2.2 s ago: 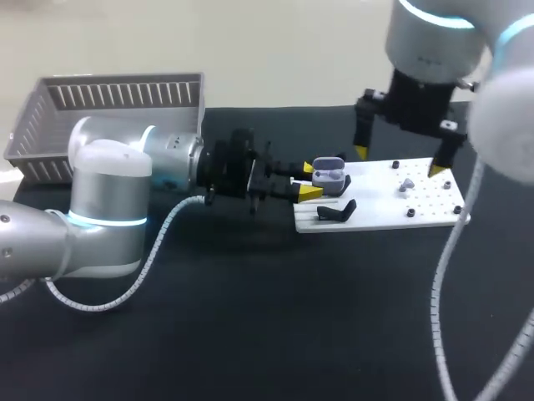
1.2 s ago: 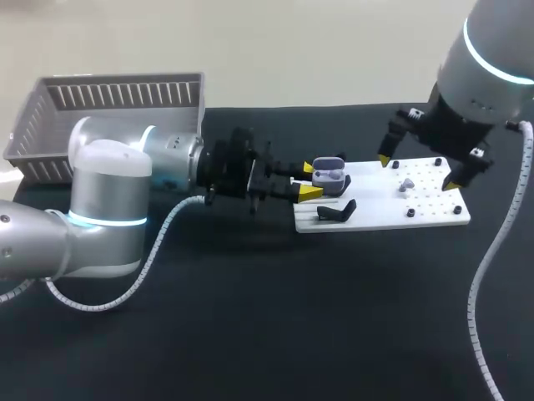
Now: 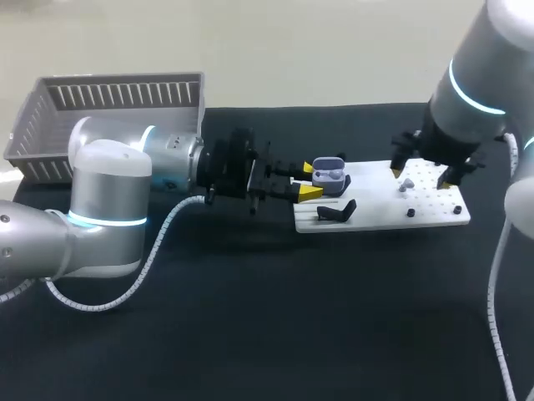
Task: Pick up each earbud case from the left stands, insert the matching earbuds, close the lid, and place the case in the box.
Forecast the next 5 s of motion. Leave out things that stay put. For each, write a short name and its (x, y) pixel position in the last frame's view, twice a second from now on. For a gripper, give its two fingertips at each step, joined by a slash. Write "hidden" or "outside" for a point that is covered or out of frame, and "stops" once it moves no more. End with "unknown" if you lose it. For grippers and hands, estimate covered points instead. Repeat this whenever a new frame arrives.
purple earbud: (408, 184) (408, 184) (408, 184) (408, 184) (409, 184) (411, 176) (412, 161) (402, 145) (394, 141) (374, 139) (351, 149)
robot's right gripper: (400, 175)/(440, 186) (401, 178)/(424, 185) (403, 183)/(421, 188) (404, 185)/(417, 189) (405, 187)/(416, 190) (406, 182)/(415, 185) (412, 160)/(422, 161) (395, 147)/(406, 145) (388, 142)/(399, 140) (375, 138)/(386, 135) (337, 143)/(347, 138)

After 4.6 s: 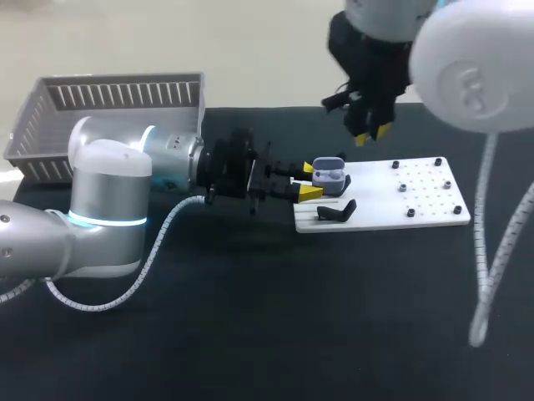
purple earbud: (369, 139) (346, 152) (324, 165) (323, 169) (325, 173) stops
robot's right gripper: (366, 140)/(376, 136) (332, 146)/(342, 141) (318, 163)/(328, 159) (316, 169)/(326, 165) (319, 172)/(328, 168) (321, 172)/(331, 168) (321, 171)/(331, 167) (321, 172)/(330, 168) (315, 171)/(330, 165) (315, 143)/(370, 131) (332, 135)/(386, 129)

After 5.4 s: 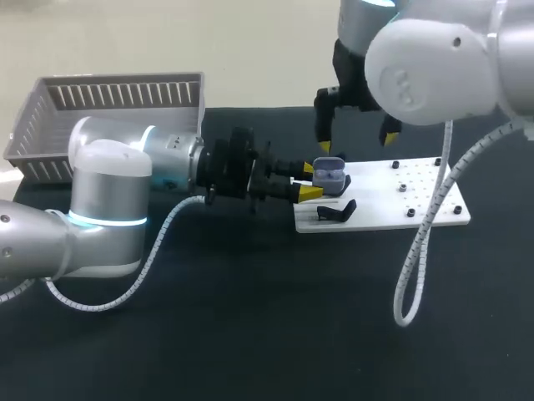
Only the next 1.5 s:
purple earbud case: (329, 175) (329, 178) (327, 177) (302, 157)
robot's left gripper: (324, 179)/(322, 192) (324, 179)/(322, 192) (324, 179)/(322, 192) (304, 160)/(304, 173)
robot's right gripper: (330, 149)/(383, 142) (328, 164)/(381, 157) (330, 136)/(385, 125) (351, 112)/(406, 100)

